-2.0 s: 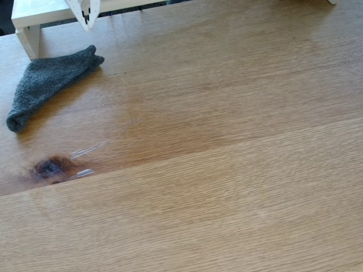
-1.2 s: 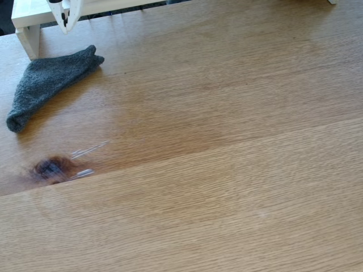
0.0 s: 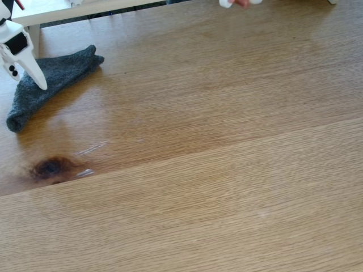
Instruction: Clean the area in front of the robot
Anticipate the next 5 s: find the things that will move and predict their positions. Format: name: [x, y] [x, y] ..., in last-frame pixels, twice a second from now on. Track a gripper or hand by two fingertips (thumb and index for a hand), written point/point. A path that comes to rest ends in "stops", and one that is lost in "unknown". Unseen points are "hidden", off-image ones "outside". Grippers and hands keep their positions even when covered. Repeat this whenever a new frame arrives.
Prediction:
dark gray cloth: [48, 83] [48, 84] [75, 74] [143, 94] [142, 109] [87, 126] [79, 125] [147, 112] [148, 127] [119, 141] [126, 134]
white teleoperation handle: [239, 1] [251, 4] hidden hidden [356, 41] [329, 28] [311, 14] hidden [352, 54] hidden hidden
white robot gripper: [18, 80]/[45, 89] [20, 88]/[43, 94] [58, 76]/[71, 78] [121, 104]/[136, 101] [119, 122]/[135, 120] [65, 134]/[80, 137] [59, 132]/[73, 133] [128, 127]/[143, 120] [125, 145]/[142, 136] [94, 149]/[113, 145] [103, 134]/[123, 130]
human hand: [250, 0]/[246, 5] [254, 1]/[250, 12] outside outside [349, 28]/[358, 56] [323, 17]/[330, 42] [306, 2]/[313, 23] outside [355, 45]/[362, 75] outside outside

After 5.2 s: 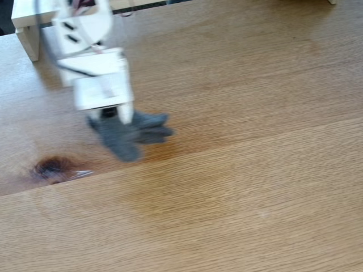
dark gray cloth: [128, 131] [148, 144] [81, 171] [29, 153] [18, 66] [13, 54] [17, 63] [21, 71] [24, 76] stops
white teleoperation handle: hidden [351, 89] [295, 56] [248, 23] hidden hidden hidden hidden hidden hidden hidden
white robot gripper: [106, 128]/[126, 124] [121, 163]/[139, 152] [50, 179]/[69, 179] [0, 158]/[12, 163] [0, 74]/[3, 76] [8, 57]/[11, 57] [48, 51]/[51, 50] [88, 44]/[92, 42] [111, 39]/[114, 36] [108, 36]/[111, 33] [105, 32]/[108, 29]
human hand: outside [351, 59]/[350, 83] [288, 54]/[286, 86] [238, 20]/[237, 49] outside outside outside outside outside outside outside

